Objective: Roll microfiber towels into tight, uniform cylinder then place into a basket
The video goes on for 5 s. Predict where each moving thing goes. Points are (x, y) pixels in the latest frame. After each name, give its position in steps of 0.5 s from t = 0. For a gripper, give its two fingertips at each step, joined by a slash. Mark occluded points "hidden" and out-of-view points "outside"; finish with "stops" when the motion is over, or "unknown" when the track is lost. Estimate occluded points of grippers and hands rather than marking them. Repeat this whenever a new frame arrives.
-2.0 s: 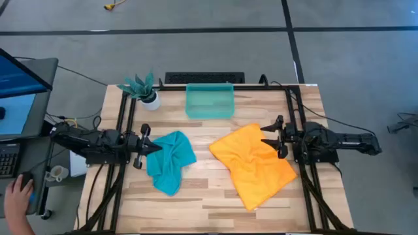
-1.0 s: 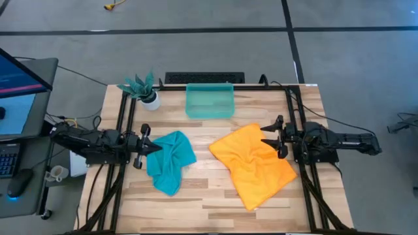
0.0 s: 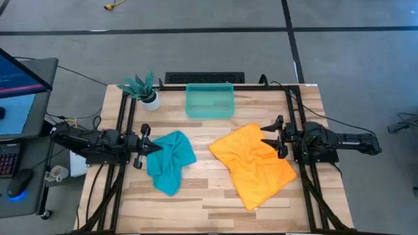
robot's left gripper: (163, 148)/(163, 148) (163, 148)/(163, 148) (163, 148)/(163, 149) (164, 143)/(162, 152) (158, 133)/(158, 143) (163, 147)/(161, 156) (154, 168)/(154, 176) (150, 173)/(151, 181) (151, 169)/(152, 176) (156, 176)/(156, 176) (165, 191)/(165, 191)

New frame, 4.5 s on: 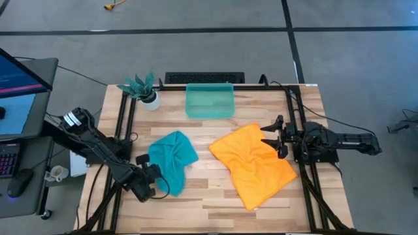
teal microfiber towel: (172, 161) (175, 167) (178, 173) stops
robot's left gripper: (156, 176)/(156, 176) (165, 191)/(165, 191) (159, 198)/(159, 198) (159, 198)/(159, 198) (160, 197)/(160, 197) (160, 196)/(160, 196) stops
robot's right gripper: (261, 140)/(260, 129) (261, 140)/(260, 129) (261, 139)/(261, 128) (266, 135)/(264, 124) (265, 130)/(263, 119) (247, 149)/(244, 137) (235, 174)/(232, 161) (222, 191)/(218, 178) (208, 196)/(204, 184) (204, 201)/(200, 189) (203, 197)/(201, 187)

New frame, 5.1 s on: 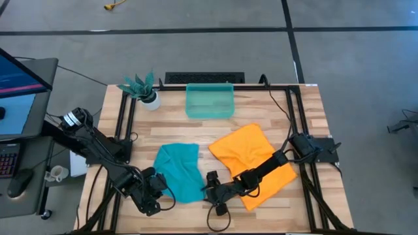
teal microfiber towel: (179, 173) (184, 171) (188, 169) (189, 162) (191, 144) (194, 132) (193, 130) (189, 132) (192, 158) (188, 166) (190, 187)
robot's left gripper: (163, 195)/(163, 195) (163, 194)/(163, 194) (164, 184)/(164, 184) (158, 157)/(158, 157) (168, 122)/(168, 122) (166, 120)/(166, 120) (156, 98)/(156, 98) (153, 137)/(153, 137) (156, 165)/(156, 165) (150, 161)/(150, 161) (142, 178)/(142, 178)
robot's right gripper: (203, 197)/(201, 187) (204, 191)/(204, 191) (207, 176)/(207, 176) (210, 150)/(210, 150) (214, 129)/(215, 128) (212, 129)/(213, 128) (210, 116)/(210, 115) (212, 144)/(212, 143) (218, 166)/(218, 166) (213, 167)/(213, 167) (217, 181)/(217, 180)

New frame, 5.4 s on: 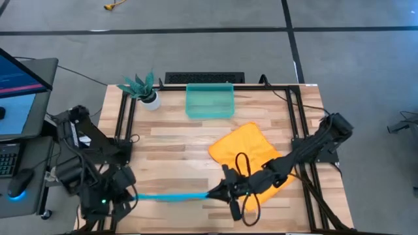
teal microfiber towel: (172, 197) (174, 192) (176, 186) (179, 181) (182, 180) (184, 181) (184, 184) (184, 185) stops
robot's left gripper: (131, 200)/(131, 200) (130, 205)/(130, 205) (143, 168)/(143, 168) (151, 162)/(151, 162) (153, 156)/(153, 156) (156, 173)/(156, 173) (156, 191)/(156, 191) (154, 192)/(154, 192) (154, 195)/(154, 196) (155, 194)/(155, 200) (166, 183)/(167, 189)
robot's right gripper: (206, 199)/(206, 199) (205, 204)/(205, 204) (204, 170)/(204, 169) (207, 156)/(208, 156) (208, 154)/(208, 153) (209, 171)/(209, 171) (210, 181)/(210, 181) (209, 187)/(209, 187) (209, 192)/(209, 191) (209, 195)/(209, 194) (211, 201)/(210, 197)

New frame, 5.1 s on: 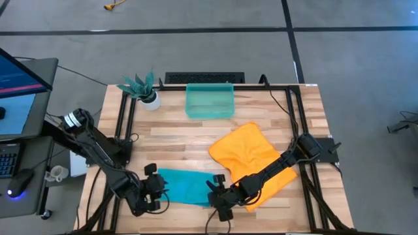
teal microfiber towel: (187, 187) (187, 187) (186, 187) (186, 187) (187, 186) (185, 178) (182, 167) (180, 161) (176, 170) stops
robot's left gripper: (168, 183)/(169, 189) (170, 181)/(171, 186) (170, 182)/(170, 186) (172, 181)/(172, 181) (174, 182)/(174, 182) (170, 162)/(170, 162) (180, 156)/(180, 156) (195, 179)/(195, 179) (176, 197)/(176, 197) (165, 174)/(165, 174) (165, 160)/(165, 160)
robot's right gripper: (211, 202)/(210, 197) (210, 208)/(208, 196) (205, 185)/(205, 177) (208, 178)/(208, 177) (213, 177)/(213, 176) (214, 176)/(214, 176) (217, 173)/(217, 172) (217, 176)/(217, 175) (214, 172)/(214, 171) stops

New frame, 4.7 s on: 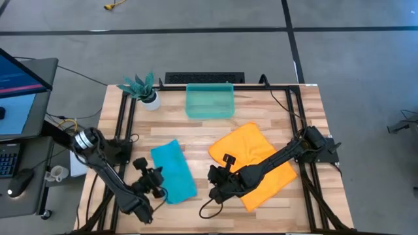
teal microfiber towel: (174, 171) (174, 171) (175, 171) (180, 173) (184, 174) (184, 174) (184, 171) (186, 167) (189, 161) stops
robot's left gripper: (162, 166)/(162, 166) (172, 157)/(172, 157) (176, 151)/(176, 151) (193, 154)/(193, 154) (192, 155)/(192, 155) (179, 180)/(179, 180) (187, 184)/(187, 184) (193, 164)/(193, 164) (197, 164)/(197, 164) (189, 179)/(189, 179) (184, 182)/(184, 182)
robot's right gripper: (212, 172)/(212, 171) (211, 172)/(212, 171) (211, 172)/(211, 171) (211, 172)/(211, 171) (209, 174)/(209, 173) (196, 191)/(196, 190) (195, 191)/(195, 191) (199, 191)/(199, 190) (202, 183)/(202, 182) (202, 185)/(202, 184) (198, 187)/(198, 187)

